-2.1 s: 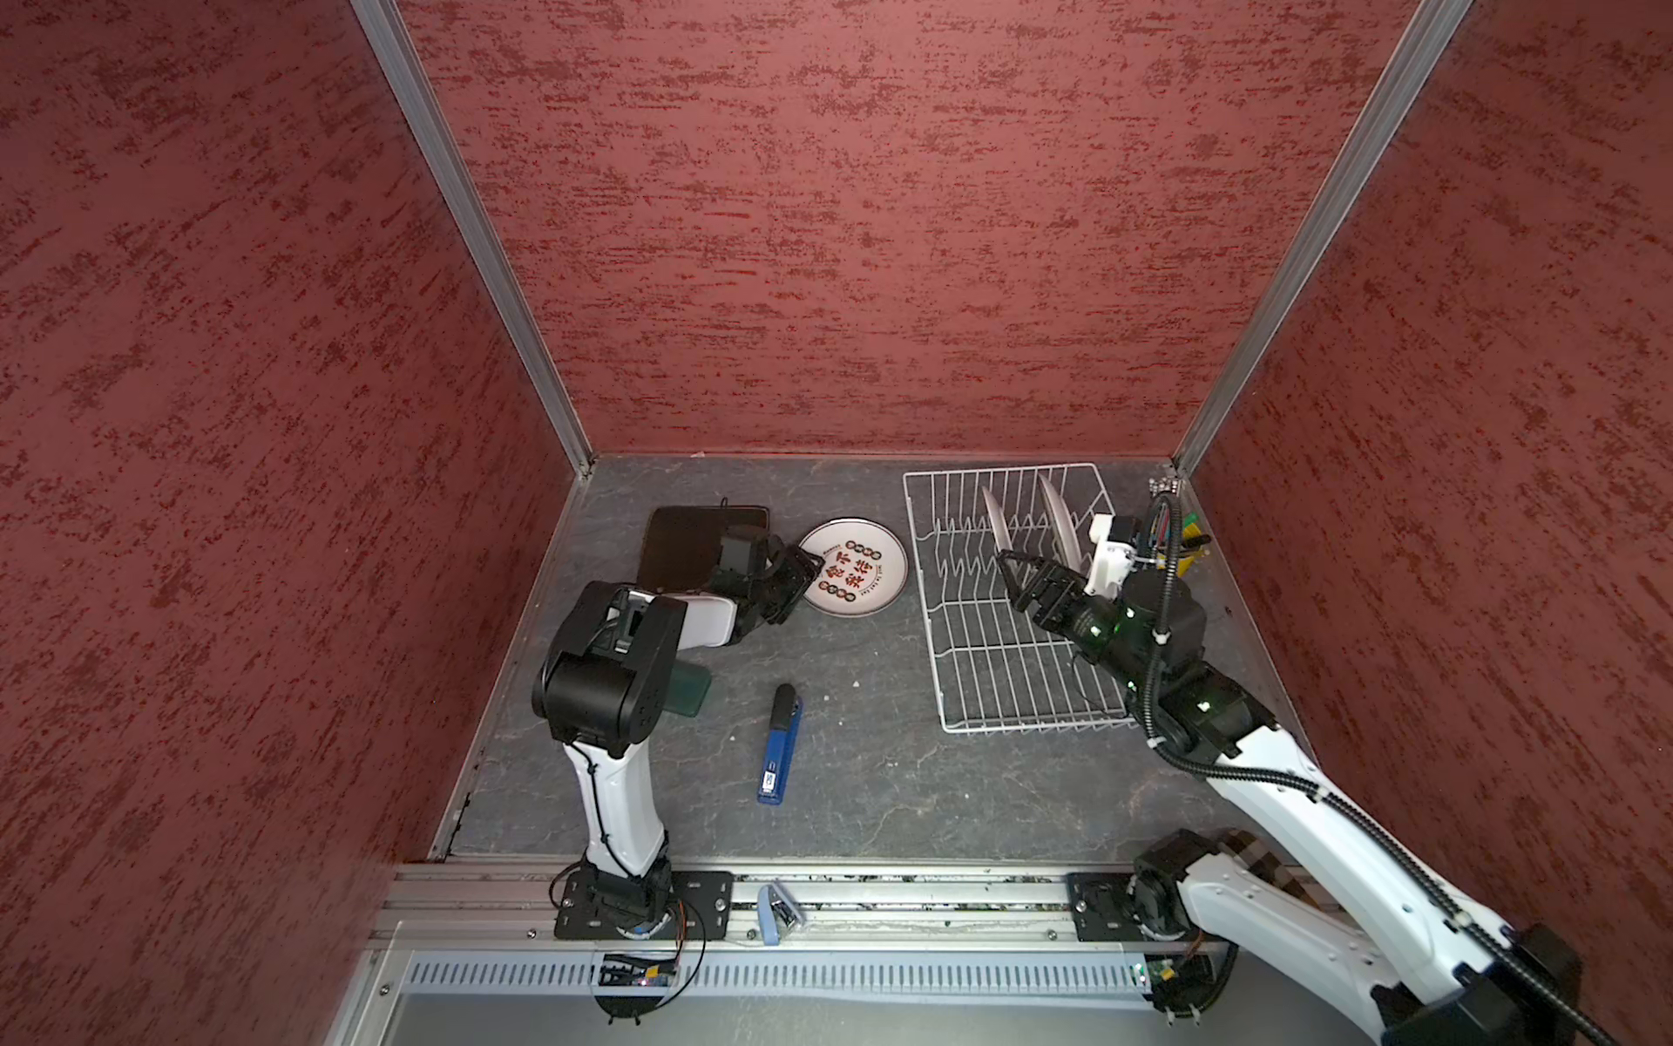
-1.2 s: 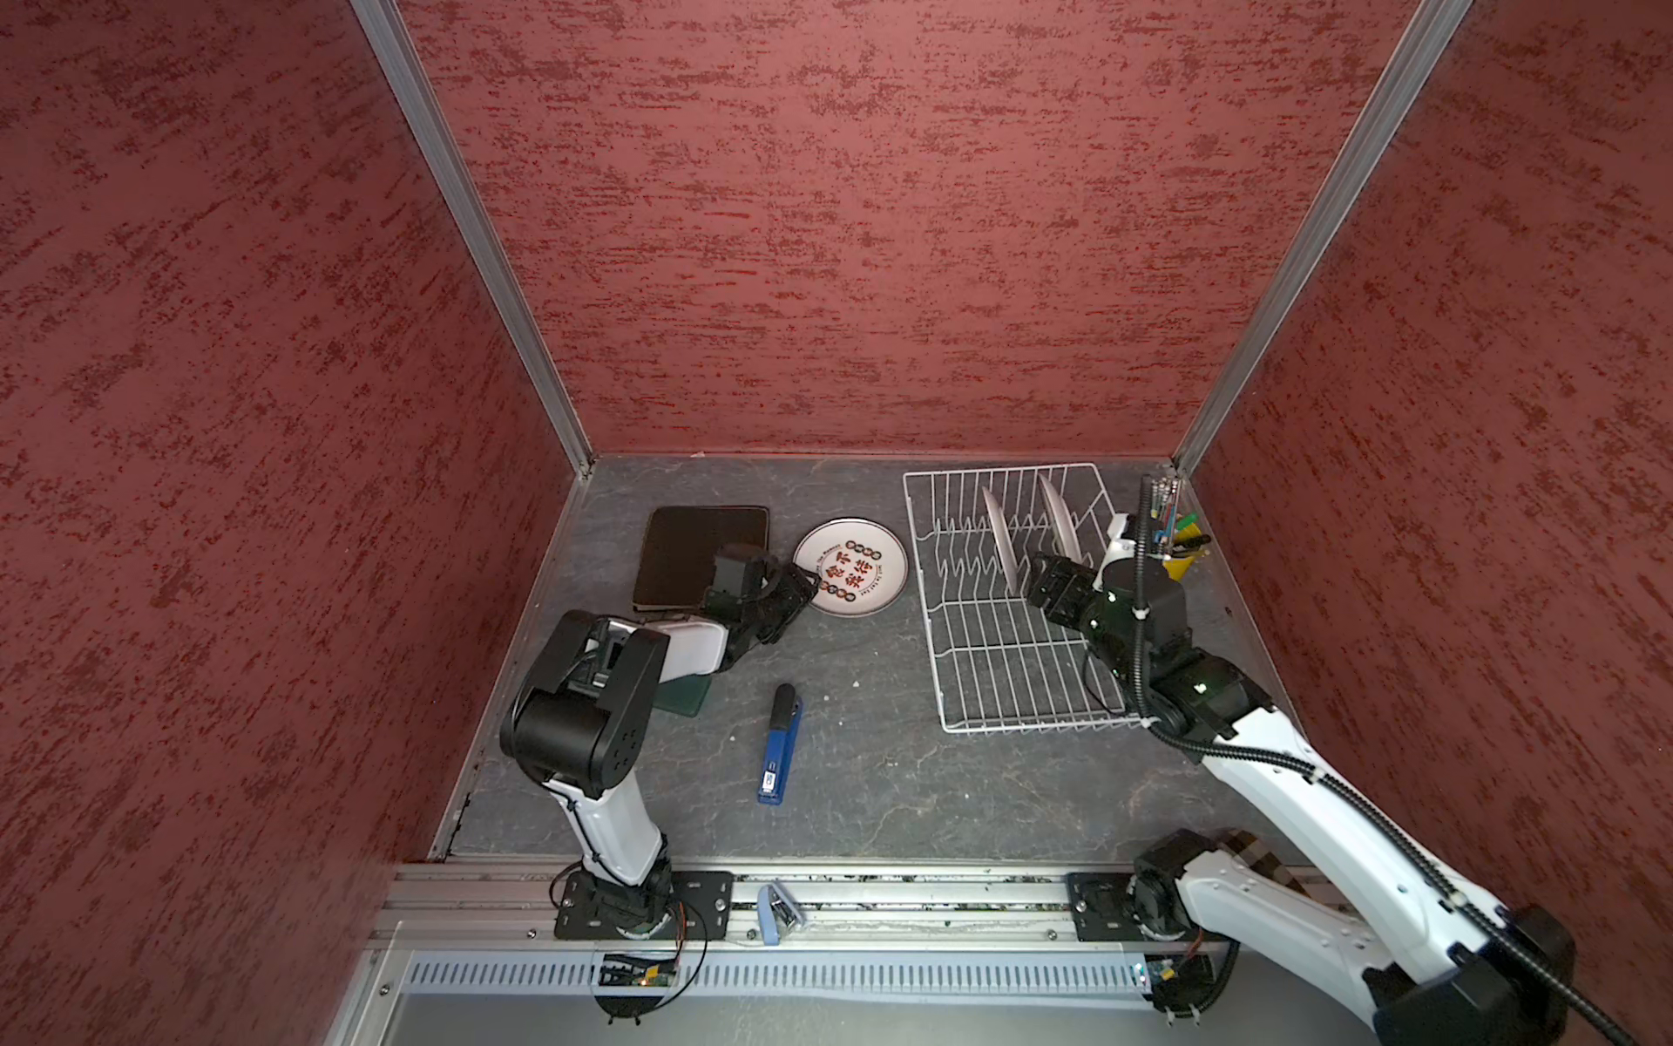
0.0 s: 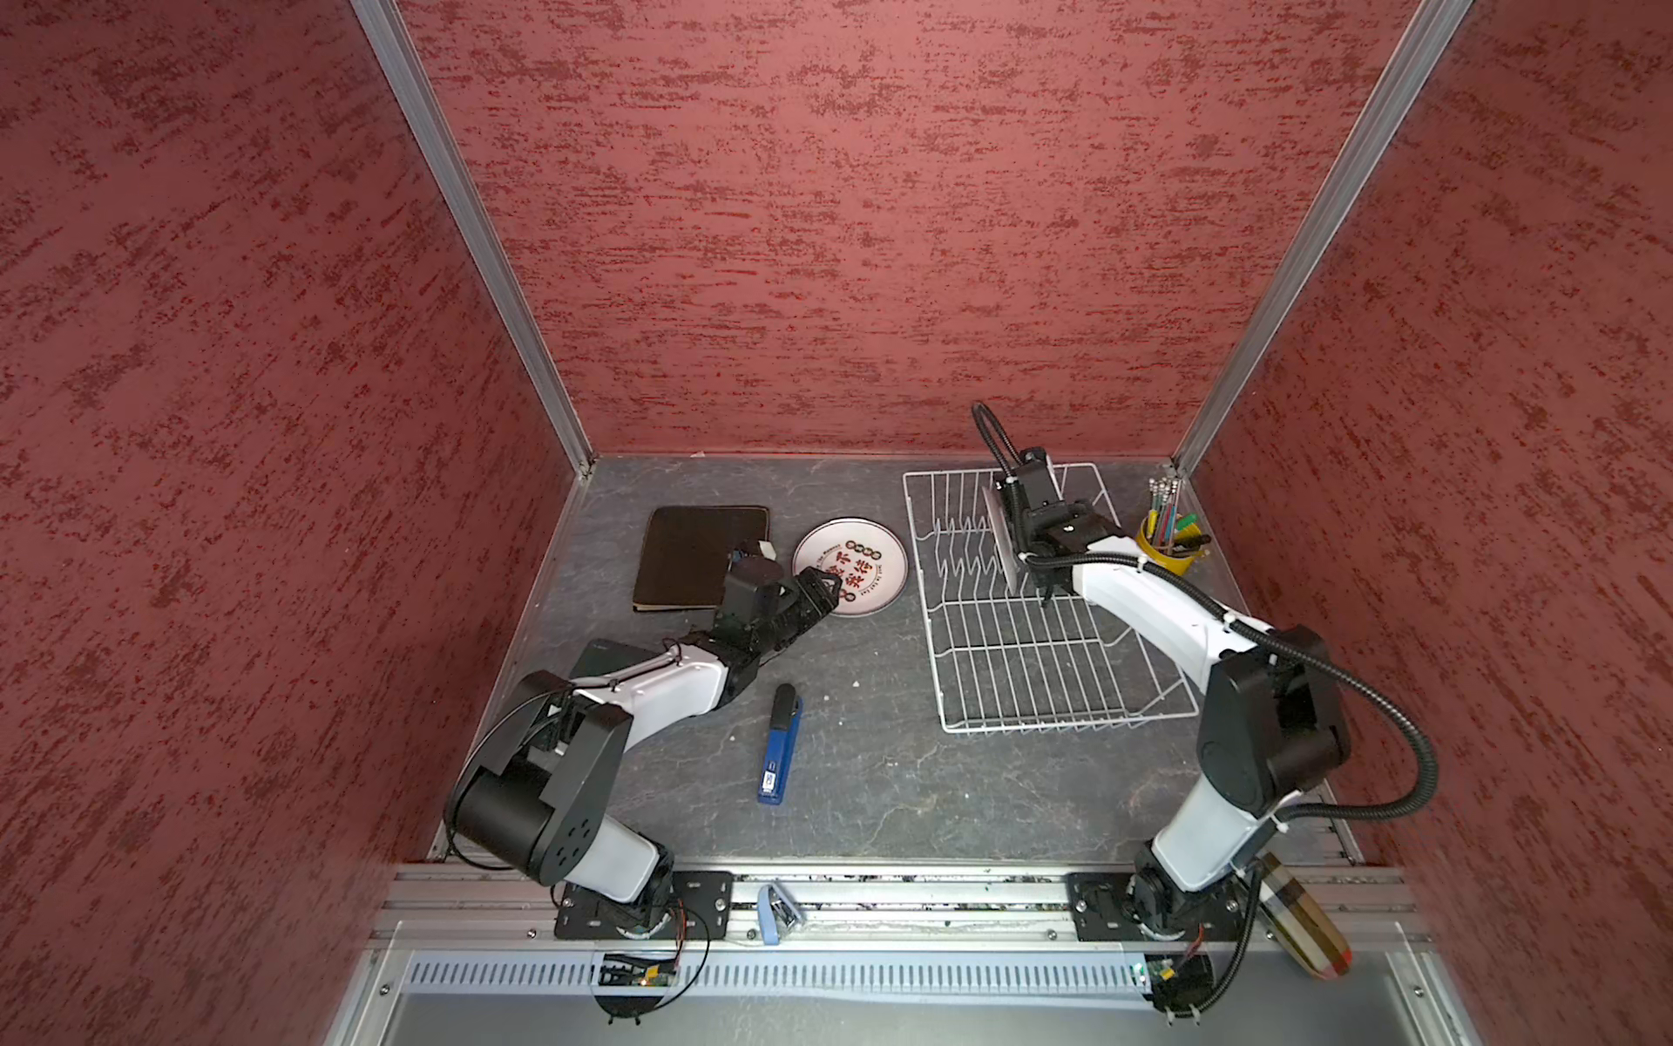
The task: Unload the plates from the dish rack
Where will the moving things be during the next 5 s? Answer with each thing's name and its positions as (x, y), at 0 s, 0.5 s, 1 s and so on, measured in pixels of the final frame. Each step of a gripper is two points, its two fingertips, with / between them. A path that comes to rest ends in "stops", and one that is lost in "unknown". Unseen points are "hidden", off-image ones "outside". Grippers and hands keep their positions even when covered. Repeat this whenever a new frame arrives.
white plate with orange sunburst: (1061, 528) (1061, 528) (1061, 528) (1061, 528) (1061, 528) (1061, 528) (1061, 524) (1062, 513) (1068, 493) (1093, 449) (1097, 429)
robot's right gripper: (1041, 526)/(1086, 516) (1056, 532)/(1086, 524) (1061, 531)/(1080, 526) (1067, 530)/(1078, 527) (1068, 532)/(1075, 530) (1067, 531)/(1073, 529) (1066, 526)/(1072, 524) (1070, 519)/(1076, 517) (1075, 504)/(1081, 502) (1096, 456)/(1104, 455) (1130, 445)/(1139, 447)

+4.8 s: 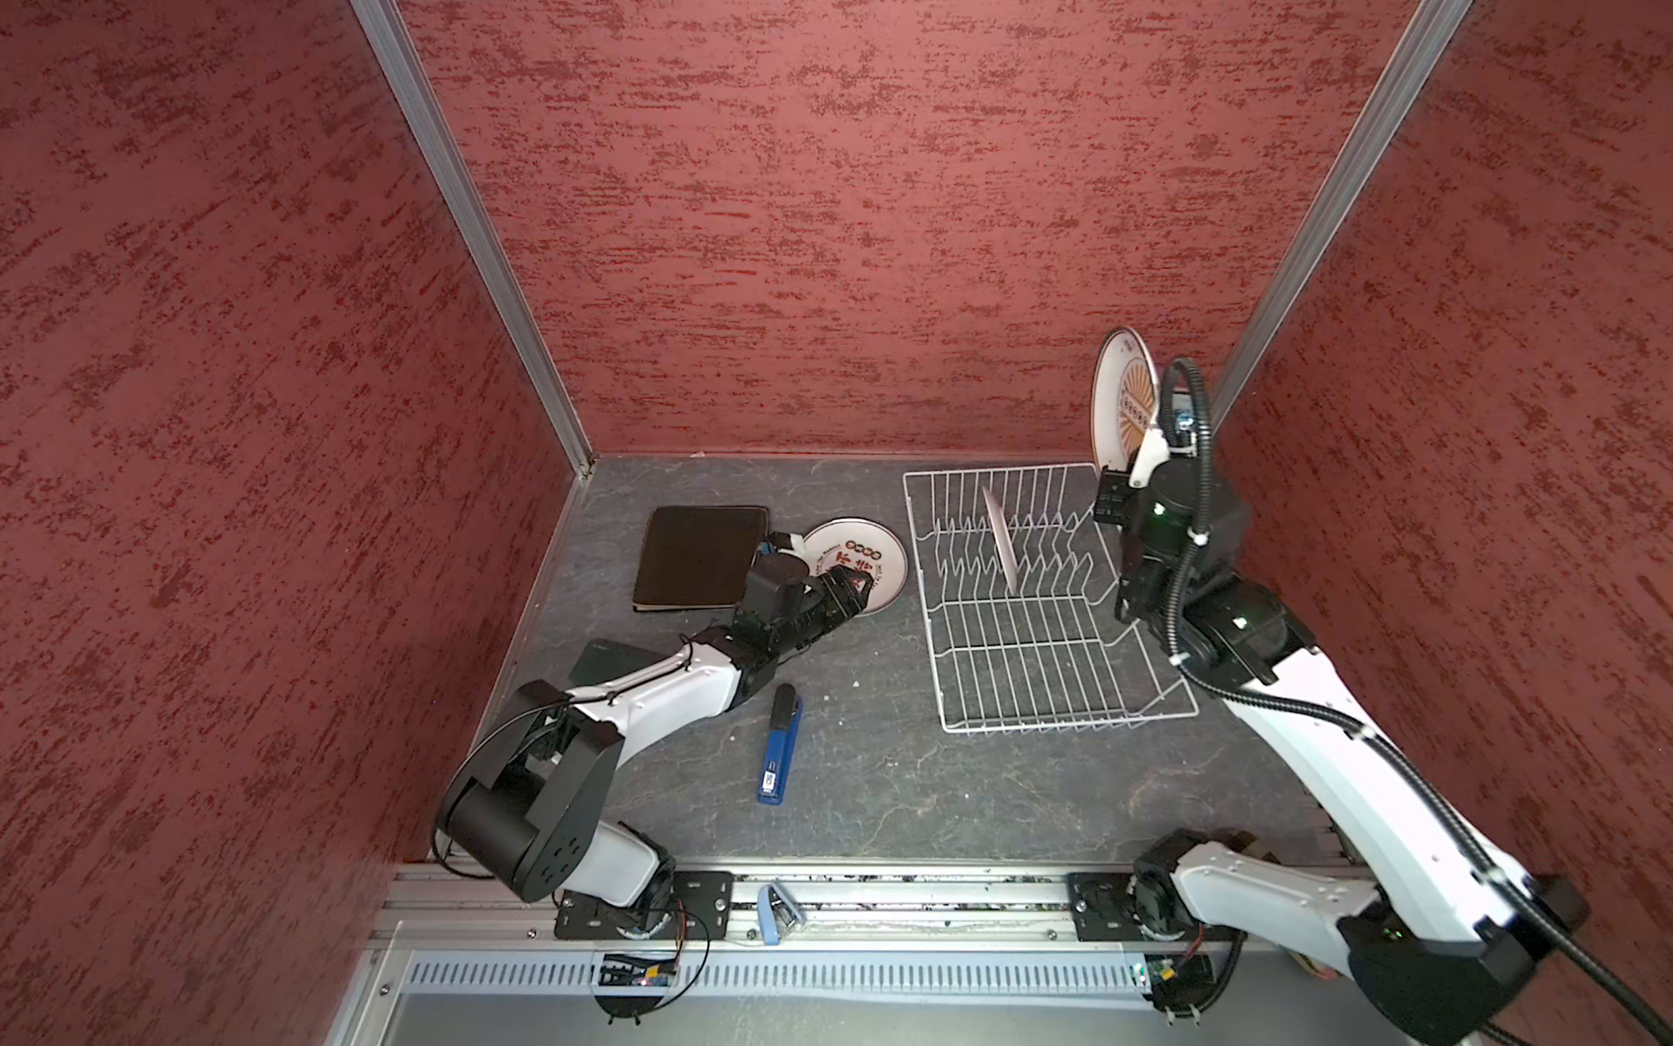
white plate with orange sunburst: (1124, 405) (1045, 473) (988, 506) (950, 529) (932, 538) (918, 546) (919, 547) (920, 549) (897, 546) (873, 546) (834, 553)
robot's left gripper: (838, 602)/(871, 579) (833, 595)/(863, 570) (840, 584)/(859, 561) (857, 574)/(875, 557) (863, 574)/(881, 558) (870, 567)/(878, 560) (872, 560)/(874, 558) (872, 561)/(873, 560) (846, 560)/(847, 558) (828, 564)/(829, 562) (791, 572)/(793, 570)
robot's right gripper: (1142, 442)/(1151, 442) (1066, 493)/(1073, 494) (1005, 526)/(1010, 528) (975, 545)/(979, 547) (956, 553)/(959, 554) (942, 560)/(945, 562) (939, 562)/(944, 565) (931, 558)/(949, 568) (924, 557)/(955, 572) stops

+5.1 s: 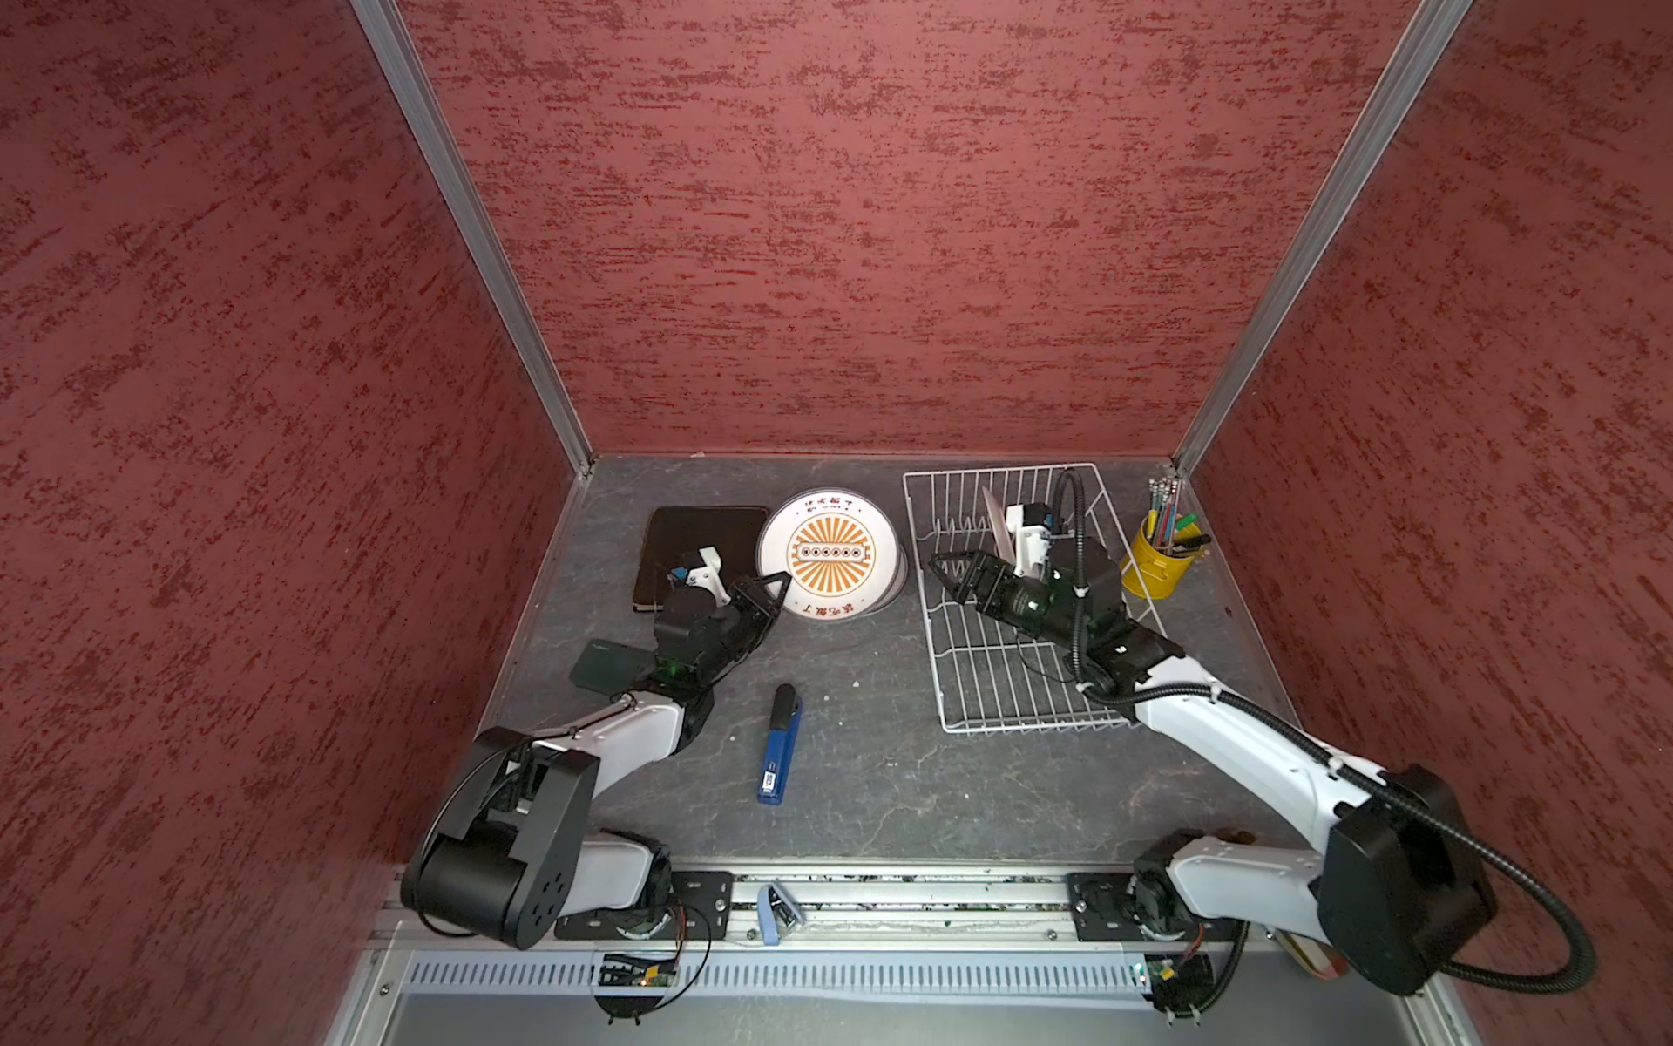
robot's left gripper: (787, 578)/(788, 576) (781, 587)/(782, 585) (788, 574)/(789, 572) (794, 571)/(796, 569) (808, 569)/(809, 567) (809, 567)/(811, 565) (812, 574)/(814, 572) (813, 575)/(818, 569) stops
robot's right gripper: (928, 561)/(961, 576) (928, 562)/(961, 577) (934, 557)/(969, 571) (937, 560)/(976, 572) (940, 561)/(980, 573) (944, 560)/(985, 572) (947, 559)/(989, 572) stops

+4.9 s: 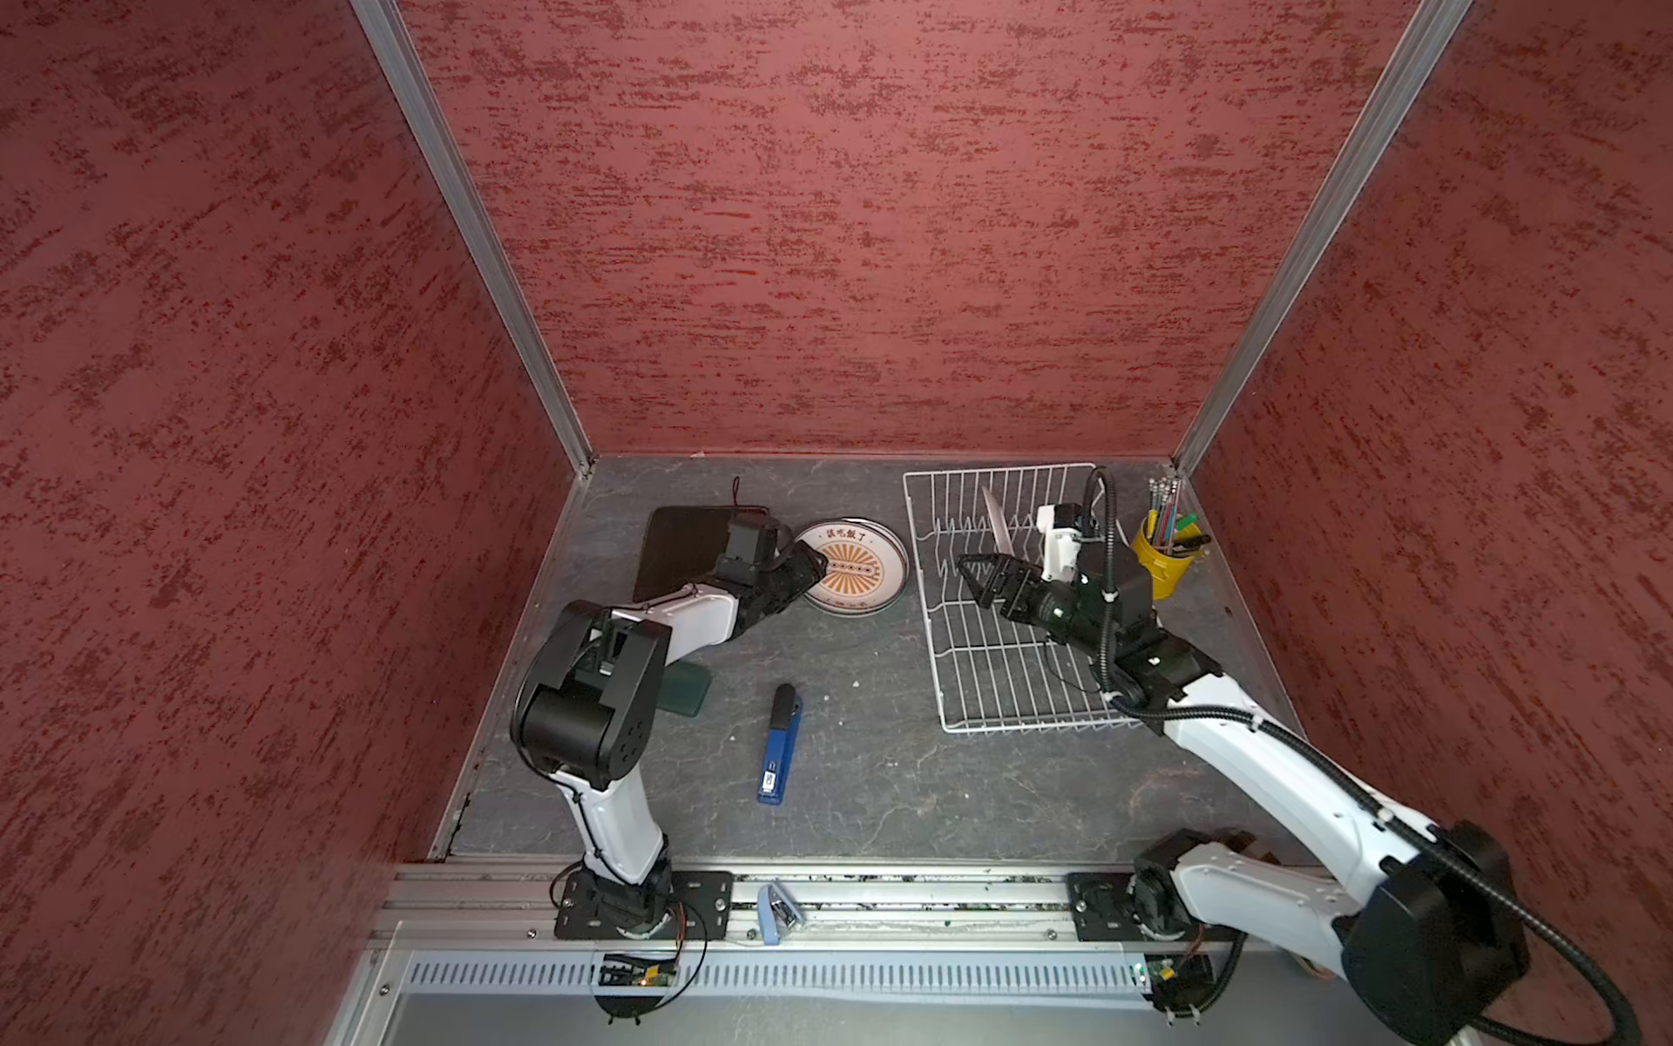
robot's left gripper: (801, 581)/(827, 560) (798, 595)/(827, 576) (799, 591)/(829, 572) (794, 593)/(825, 575) (802, 595)/(833, 578) (823, 606)/(852, 589) stops
robot's right gripper: (959, 560)/(1000, 572) (960, 560)/(1001, 572) (960, 560)/(1001, 572) (960, 560)/(1002, 572) (983, 560)/(1034, 576) (970, 549)/(1035, 557) (966, 537)/(1032, 534) (970, 535)/(1023, 524) (980, 537)/(1016, 525) (996, 531)/(1022, 523) (1002, 535)/(1021, 530)

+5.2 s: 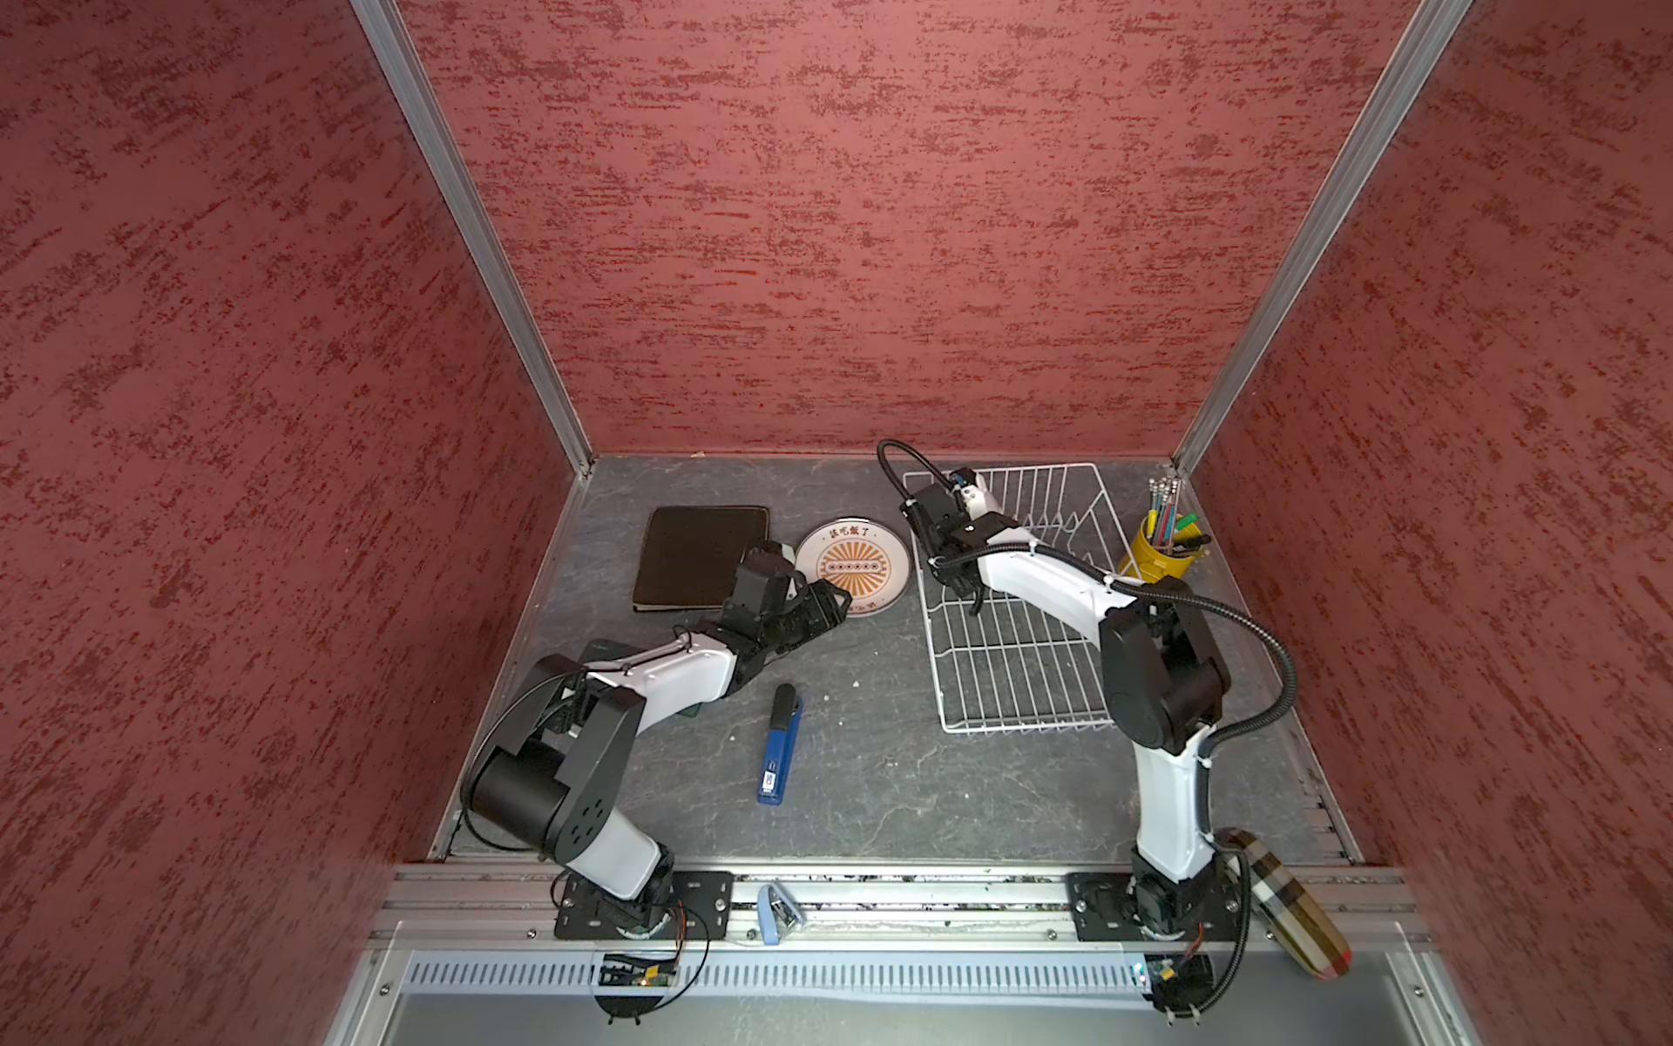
white plate with dark green rim: (999, 536) (999, 536) (999, 536) (999, 536) (1003, 520) (1009, 499) (1017, 469) (987, 487) (933, 522) (907, 540) (897, 548)
robot's left gripper: (820, 615)/(850, 598) (820, 616)/(850, 599) (820, 616)/(850, 599) (822, 615)/(852, 599) (824, 617)/(854, 600) (825, 615)/(856, 599) (833, 612)/(862, 594) (844, 593)/(864, 571) (852, 583)/(865, 559) stops
robot's right gripper: (1003, 538)/(1020, 533) (1007, 538)/(1016, 536) (1009, 538)/(1013, 537) (1008, 538)/(1012, 537) (1010, 530)/(1013, 529) (1023, 501)/(1026, 500) (1037, 475)/(1042, 474) (1012, 503)/(1016, 503) (958, 535)/(962, 535) (935, 555)/(938, 555) (923, 558)/(926, 558)

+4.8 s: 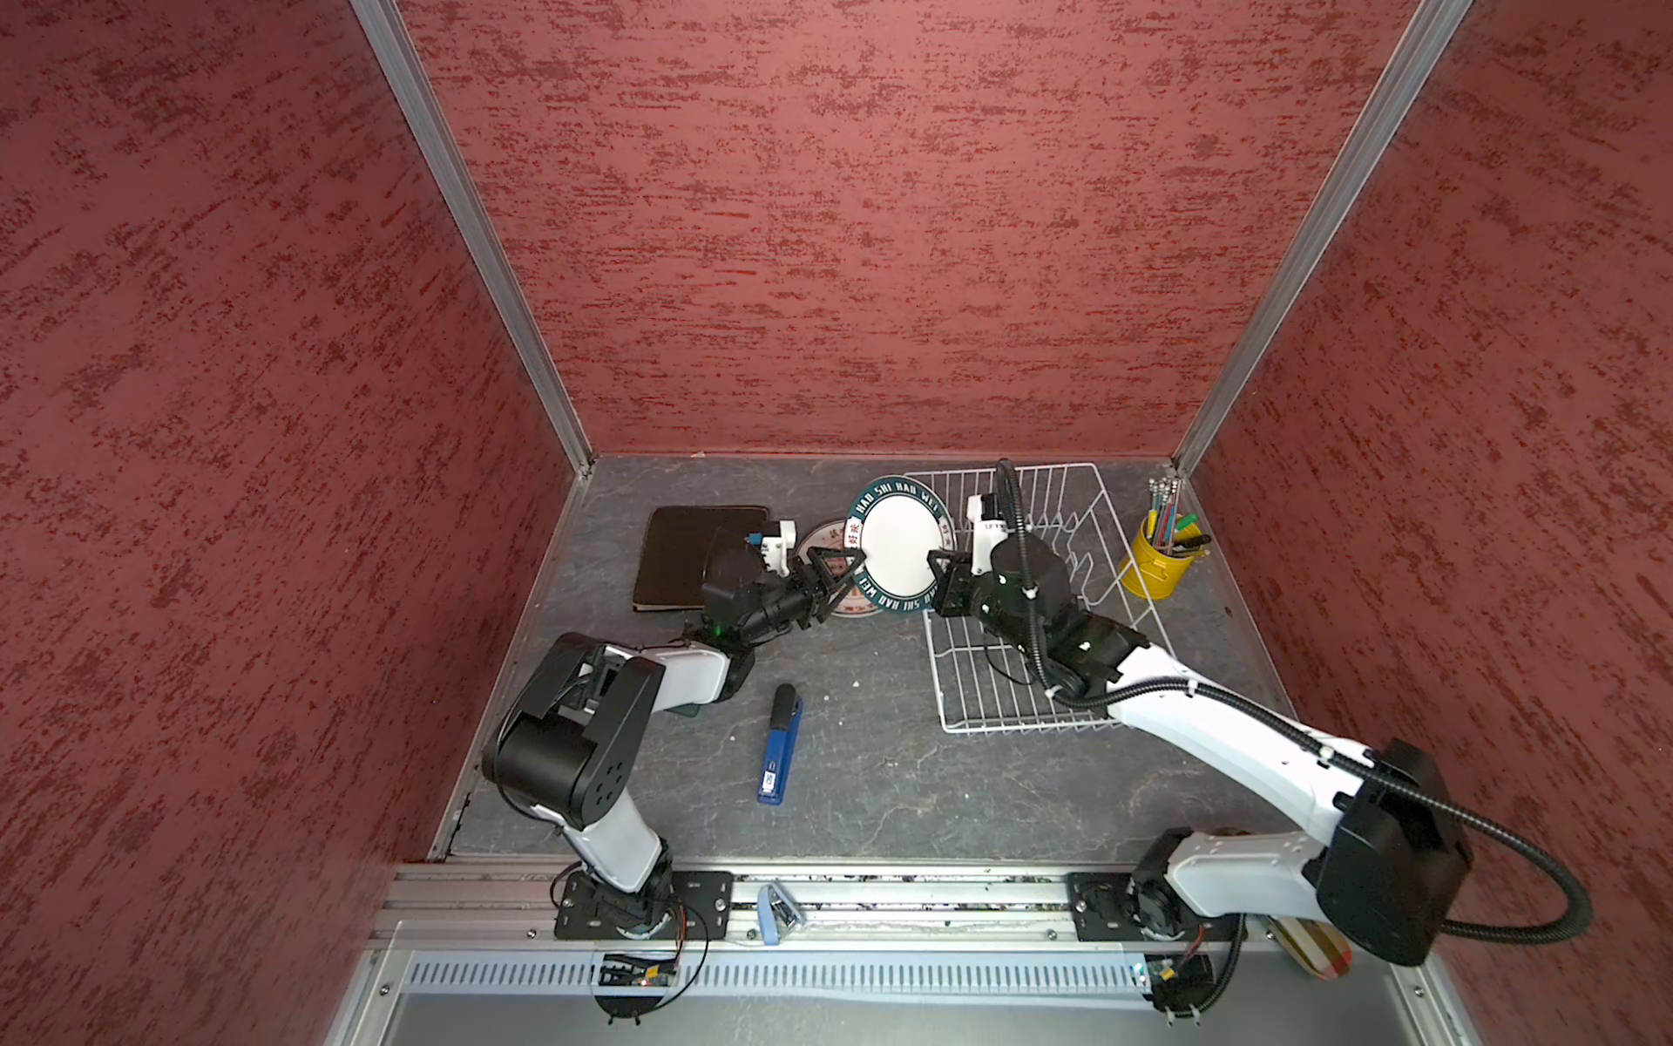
white plate with dark green rim: (899, 547) (894, 550) (891, 552) (889, 552) (884, 554) (884, 554) (882, 561) (866, 564) (844, 573) stops
robot's left gripper: (854, 578)/(863, 555) (857, 573)/(862, 558) (853, 571)/(855, 564) (852, 571)/(854, 564) (852, 563)/(853, 558) (852, 561)/(853, 558) (850, 567)/(850, 565) (838, 570)/(838, 568) (810, 583)/(811, 580) stops
robot's right gripper: (929, 556)/(933, 556) (919, 564)/(922, 565) (919, 563)/(921, 564) (914, 565)/(916, 565) (914, 562)/(916, 563) (913, 564)/(915, 565) (895, 565)/(917, 577) (904, 550)/(932, 565) (914, 548)/(945, 563) (922, 551)/(956, 565) (934, 554)/(974, 566)

